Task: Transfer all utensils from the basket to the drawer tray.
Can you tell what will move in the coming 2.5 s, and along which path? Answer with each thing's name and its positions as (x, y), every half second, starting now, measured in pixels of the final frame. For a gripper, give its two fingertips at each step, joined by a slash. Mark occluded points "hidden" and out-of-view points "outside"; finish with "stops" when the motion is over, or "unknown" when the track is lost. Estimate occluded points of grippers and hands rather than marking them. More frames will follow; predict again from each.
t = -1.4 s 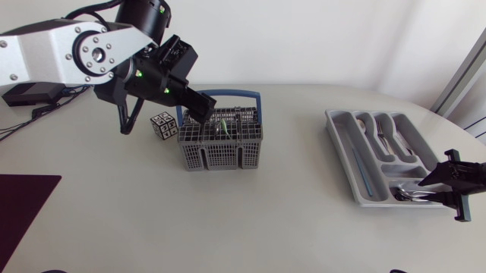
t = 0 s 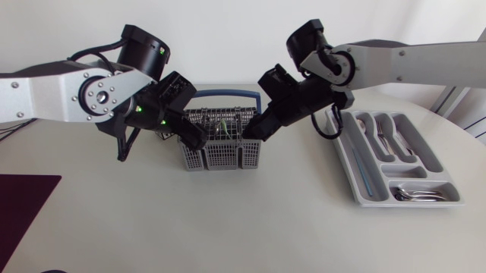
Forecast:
robot's left gripper: (184, 115)/(208, 135) (189, 122)/(209, 145) stops
robot's right gripper: (241, 138)/(254, 129) (226, 126)/(233, 123) (222, 125)/(227, 123) (218, 121)/(227, 119) (220, 122)/(229, 119) (223, 122)/(233, 119)

